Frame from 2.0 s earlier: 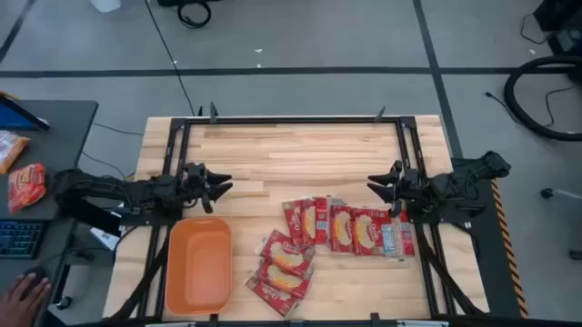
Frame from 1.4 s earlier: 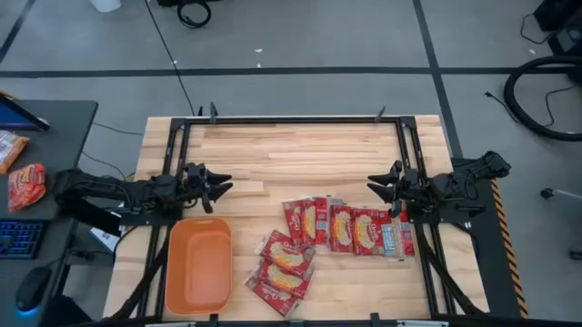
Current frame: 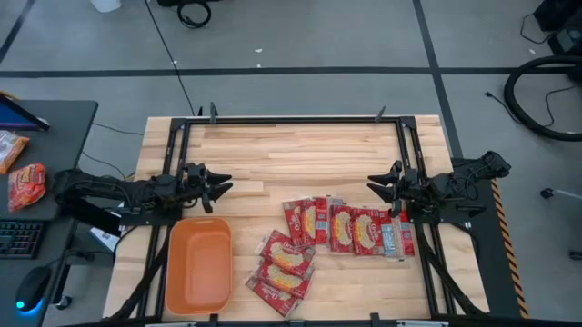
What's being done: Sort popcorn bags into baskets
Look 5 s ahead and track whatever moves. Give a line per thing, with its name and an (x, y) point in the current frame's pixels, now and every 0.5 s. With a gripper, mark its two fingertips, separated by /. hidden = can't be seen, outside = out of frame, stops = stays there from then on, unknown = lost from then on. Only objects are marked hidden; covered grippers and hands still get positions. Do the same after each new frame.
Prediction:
red popcorn bag: (345, 229) (345, 229) (345, 229) (345, 229) (345, 229) (345, 229) (345, 229) (345, 229) (345, 227) (341, 224) (321, 230)
robot's left gripper: (232, 177)/(234, 184) (232, 177)/(233, 183) (228, 168)/(229, 175) (227, 165)/(228, 173) (223, 161)/(224, 169) (221, 160)/(223, 168) (221, 159)/(223, 168) (216, 153)/(219, 162) (216, 153)/(219, 162) (221, 176)/(219, 187) (223, 178)/(221, 190)
robot's right gripper: (367, 184)/(368, 177) (369, 178)/(371, 171) (380, 171)/(380, 164) (356, 185)/(357, 179) (339, 209)/(341, 202) (334, 235)/(335, 227) (338, 250)/(340, 240) (335, 258)/(339, 246) (338, 249)/(341, 242) (335, 242)/(335, 242) (316, 232)/(316, 232)

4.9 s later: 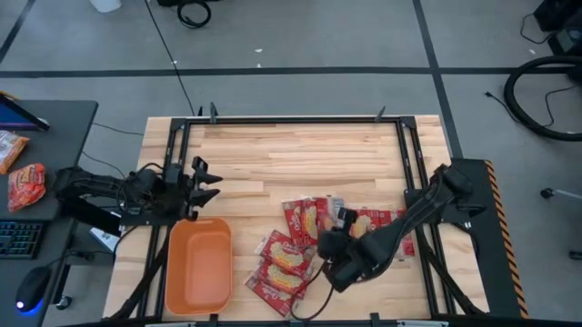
red popcorn bag: (329, 228) (289, 240) (261, 250) (263, 245) (259, 243) (266, 247) (268, 243) (261, 234) (251, 236) (221, 268) (207, 270)
robot's left gripper: (223, 179)/(221, 190) (223, 178)/(221, 190) (220, 180)/(217, 192) (234, 198)/(232, 210) (246, 221)/(243, 233) (252, 217)/(249, 228) (255, 229)/(250, 240) (256, 233)/(254, 240) (246, 240)/(246, 241) (218, 263)/(217, 265) (203, 265)/(202, 267)
robot's right gripper: (323, 233)/(323, 233) (281, 240)/(281, 239) (254, 245)/(254, 245) (255, 239)/(255, 239) (254, 233)/(254, 233) (263, 246)/(263, 246) (262, 239)/(262, 238) (258, 228)/(258, 227) (280, 215)/(278, 208) (305, 212)/(305, 204) (302, 211)/(302, 203)

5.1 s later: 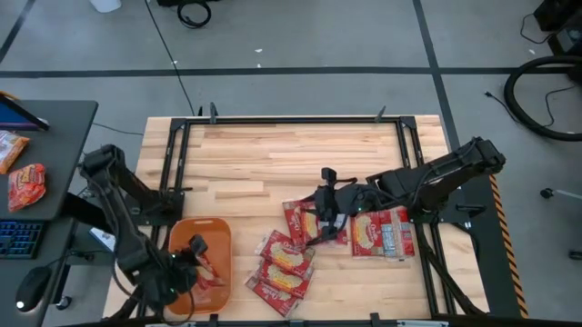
red popcorn bag: (286, 253) (286, 253) (286, 253) (286, 253) (286, 253) (286, 253) (286, 253) (286, 253) (284, 255) (271, 259) (242, 265)
robot's left gripper: (200, 265)/(198, 267) (198, 257)/(194, 261) (205, 250)/(200, 261) (237, 234)/(237, 245) (265, 229)/(264, 241) (272, 242)/(267, 255) (268, 254)/(263, 266) (268, 249)/(265, 259) (266, 251)/(266, 251) (253, 251)/(253, 251) (231, 277)/(231, 277)
robot's right gripper: (301, 209)/(301, 201) (299, 200)/(300, 192) (299, 204)/(300, 196) (313, 226)/(313, 219) (329, 243)/(329, 236) (335, 244)/(336, 237) (335, 242)/(336, 235) (333, 239)/(334, 232) (332, 239)/(333, 231) (331, 226)/(332, 219) (334, 200)/(334, 197)

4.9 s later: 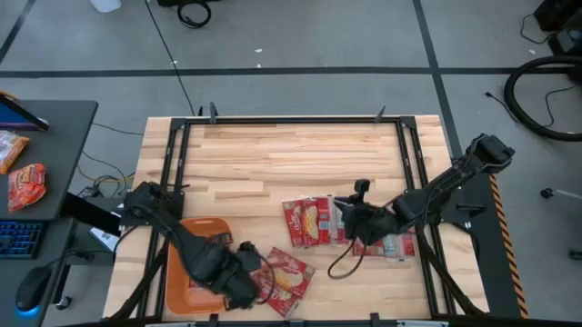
red popcorn bag: (246, 265) (225, 262) (197, 271) (198, 275) stops
red popcorn bag: (286, 272) (286, 272) (286, 272) (286, 272) (286, 272) (286, 272) (286, 272) (286, 270) (283, 265) (281, 266) (254, 276)
robot's left gripper: (235, 273)/(235, 274) (203, 280)/(203, 280) (174, 286)/(174, 286) (194, 275)/(199, 277) (248, 266)/(251, 273) (271, 271)/(273, 284) (271, 272)/(268, 283) (269, 269)/(266, 277) (265, 265)/(265, 265) (261, 272)/(261, 272) (232, 298)/(232, 299)

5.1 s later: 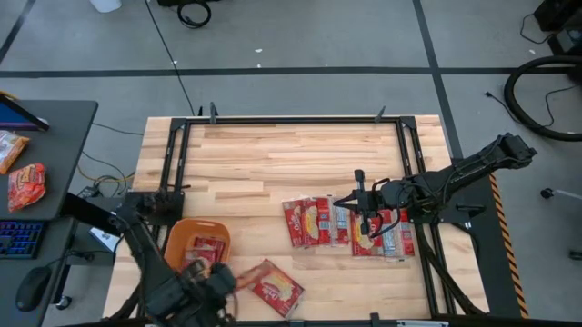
red popcorn bag: (247, 278) (228, 276) (208, 273) (200, 273) stops
red popcorn bag: (275, 288) (275, 288) (275, 288) (275, 288) (275, 288) (275, 288) (275, 288) (274, 285) (266, 280) (254, 274) (230, 272)
robot's left gripper: (223, 300)/(223, 300) (179, 287)/(179, 287) (182, 277)/(186, 279) (242, 270)/(245, 276) (267, 290)/(266, 298) (266, 294)/(262, 307) (264, 291)/(260, 301) (263, 289)/(260, 296) (260, 287)/(260, 287) (249, 278)/(249, 279) (212, 297)/(213, 298)

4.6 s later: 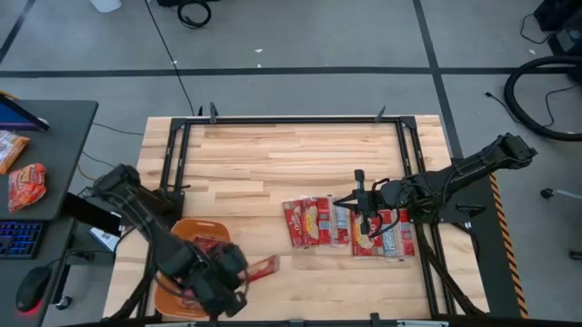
red popcorn bag: (252, 272) (225, 272) (198, 271) (199, 279) stops
robot's left gripper: (243, 284)/(243, 285) (202, 295)/(202, 295) (184, 277)/(185, 277) (175, 277)/(183, 281) (245, 249)/(249, 258) (282, 243)/(283, 253) (302, 234)/(299, 245) (297, 230)/(293, 239) (292, 228)/(288, 237) stops
robot's right gripper: (333, 204)/(333, 203) (333, 204)/(333, 203) (333, 204)/(333, 203) (333, 204)/(333, 203) (333, 204)/(333, 203) (338, 213)/(338, 212) (340, 218)/(340, 218) (344, 232)/(344, 232) (358, 261)/(358, 257) (373, 268)/(372, 258) (375, 261)/(375, 252)

